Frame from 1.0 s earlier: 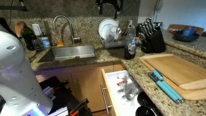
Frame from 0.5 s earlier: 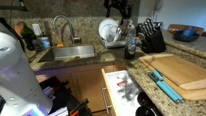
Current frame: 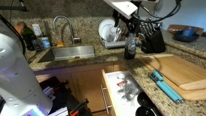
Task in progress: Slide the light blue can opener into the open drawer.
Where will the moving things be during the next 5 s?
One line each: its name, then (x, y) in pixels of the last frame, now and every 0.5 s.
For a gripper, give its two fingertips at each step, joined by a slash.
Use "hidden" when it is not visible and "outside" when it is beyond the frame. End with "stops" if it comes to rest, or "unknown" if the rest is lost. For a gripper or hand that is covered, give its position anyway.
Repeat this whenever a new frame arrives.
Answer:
black robot gripper: (115, 27)/(127, 37) (142, 38)/(155, 40) (169, 49)/(184, 44) (185, 71)/(195, 65) (193, 84)/(198, 77) (185, 91)/(191, 82) (176, 98)/(184, 87) (168, 103)/(178, 91) (161, 102)/(175, 91) (157, 101)/(174, 92) (156, 100)/(172, 91)

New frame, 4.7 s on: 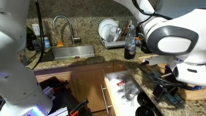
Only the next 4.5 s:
light blue can opener: (163, 86) (161, 85) (162, 85) (163, 84) (164, 85) (161, 84) (152, 83) (139, 93) (133, 104) (130, 105)
black robot gripper: (157, 101)/(174, 92) (156, 100)/(171, 91) (159, 101)/(175, 91) (164, 102)/(178, 92) (169, 100)/(178, 93) (170, 97)/(175, 94) (161, 95)/(165, 92) (149, 97)/(152, 95) (150, 101)/(154, 97) (154, 101)/(159, 96)

